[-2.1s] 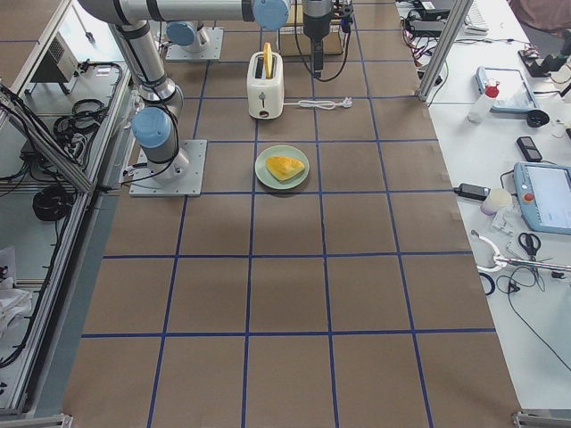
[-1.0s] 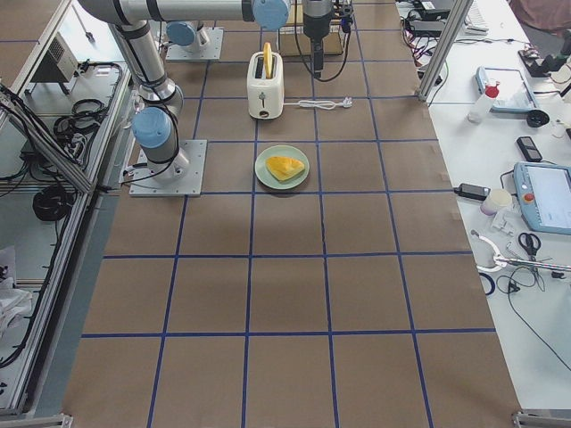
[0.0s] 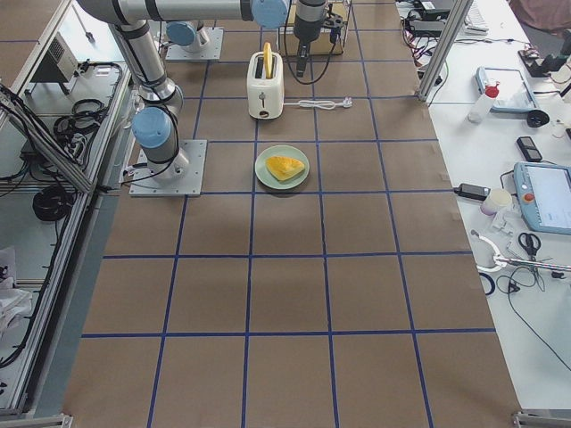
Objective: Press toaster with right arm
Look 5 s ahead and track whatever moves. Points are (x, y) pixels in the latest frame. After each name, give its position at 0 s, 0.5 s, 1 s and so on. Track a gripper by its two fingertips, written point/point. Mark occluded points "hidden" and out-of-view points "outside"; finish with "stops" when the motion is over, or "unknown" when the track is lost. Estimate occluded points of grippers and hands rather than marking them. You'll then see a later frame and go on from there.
robot's right gripper: (301, 62)/(298, 76) (284, 64)/(284, 65) (271, 77)/(270, 77) (263, 86)/(263, 87) (264, 88)/(264, 88) (267, 90)/(267, 90) (267, 90)/(267, 90) (264, 91)/(264, 91) (260, 93)/(260, 93) (259, 95)/(259, 95) (262, 97)/(262, 98)

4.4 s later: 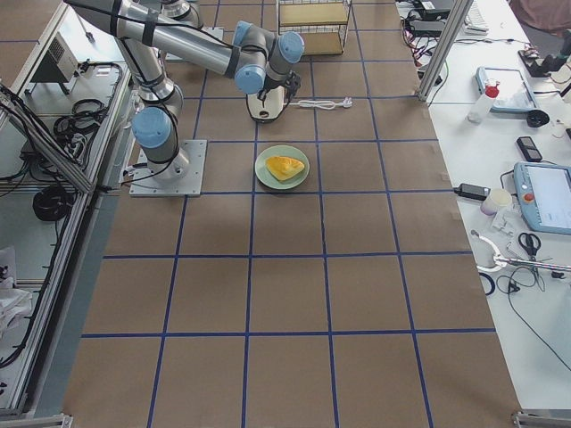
robot's right gripper: (259, 95)/(259, 95) (261, 97)/(261, 97) (264, 99)/(264, 100) (262, 103)/(262, 103) (259, 106)/(259, 106) (259, 106)/(259, 106) (268, 97)/(268, 97) (282, 80)/(282, 81) (304, 63)/(303, 74) (314, 59)/(317, 77) (313, 57)/(317, 74)

